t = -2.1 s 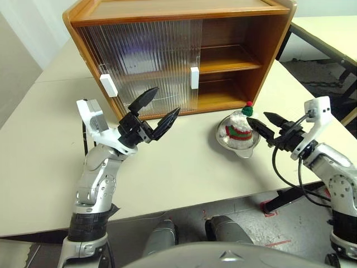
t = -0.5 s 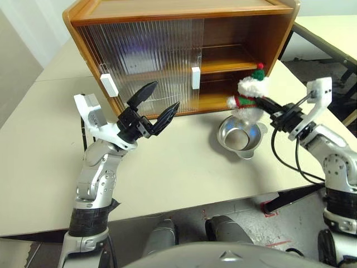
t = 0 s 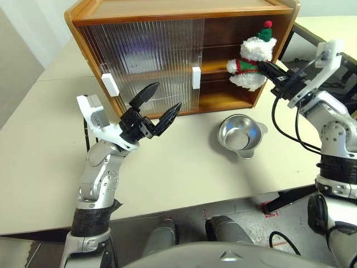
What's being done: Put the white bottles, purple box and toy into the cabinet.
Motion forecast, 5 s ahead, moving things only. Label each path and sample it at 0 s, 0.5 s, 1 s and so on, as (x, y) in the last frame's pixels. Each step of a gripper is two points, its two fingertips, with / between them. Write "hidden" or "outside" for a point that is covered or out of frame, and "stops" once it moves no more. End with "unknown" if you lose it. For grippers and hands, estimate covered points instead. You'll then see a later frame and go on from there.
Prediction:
white plush snowman toy: (253, 60) (241, 49) (234, 41) (229, 40) (220, 41) (218, 41) (221, 41) (223, 41) stops
steel bowl with handles: (240, 135) (245, 136) (251, 138) (248, 137) (243, 136) (241, 136) (243, 137) (242, 135) (239, 116) (239, 93) (235, 85)
ribbed glass sliding door with white handle: (153, 67) (159, 66) (166, 65) (163, 66) (157, 67) (155, 67) (157, 67) stops
left gripper: (160, 82)/(182, 102) (152, 85)/(176, 104) (148, 87)/(173, 106) (155, 85)/(178, 104) (159, 85)/(181, 105) (159, 85)/(181, 106) (157, 85)/(179, 105) (156, 85)/(178, 104) (156, 84)/(178, 104) (155, 83)/(177, 103) (151, 83)/(174, 103)
right gripper: (256, 64)/(263, 61) (245, 52)/(257, 49) (240, 47)/(258, 44) (250, 67)/(269, 63) (264, 107)/(274, 108) (261, 146)/(264, 154) (249, 147)/(253, 155) (240, 148)/(244, 154) (241, 134)/(243, 136) (238, 108)/(239, 110) (232, 93)/(233, 95)

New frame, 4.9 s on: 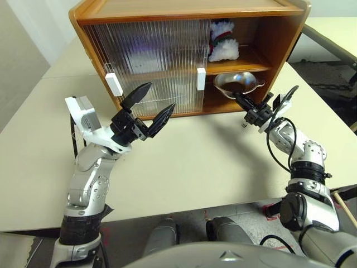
white plush snowman toy: (223, 41) (227, 41) (229, 41) (221, 42) (214, 43) (220, 42) (223, 42) (224, 42) (222, 42) (220, 42) (215, 43)
steel bowl with handles: (237, 85) (231, 84) (231, 88) (224, 88) (219, 88) (223, 87) (226, 87) (227, 87) (225, 87) (223, 87) (219, 87)
ribbed glass sliding door with white handle: (158, 67) (161, 66) (163, 66) (157, 68) (151, 69) (155, 67) (161, 67) (176, 66) (201, 65) (225, 64) (231, 64)
left gripper: (152, 83)/(175, 103) (144, 83)/(170, 104) (142, 83)/(167, 103) (149, 83)/(173, 103) (155, 83)/(177, 104) (152, 83)/(175, 104) (150, 82)/(174, 102) (151, 79)/(176, 100) (154, 80)/(177, 100) (156, 80)/(179, 101) (148, 89)/(172, 106)
right gripper: (234, 93)/(235, 96) (227, 90)/(228, 93) (229, 93)/(226, 100) (217, 104)/(222, 105) (197, 111)/(211, 102) (177, 99)/(183, 94) (187, 87)/(191, 86) (208, 81)/(212, 80) (230, 79)/(235, 78) (251, 77)/(257, 76) (239, 96)/(252, 92)

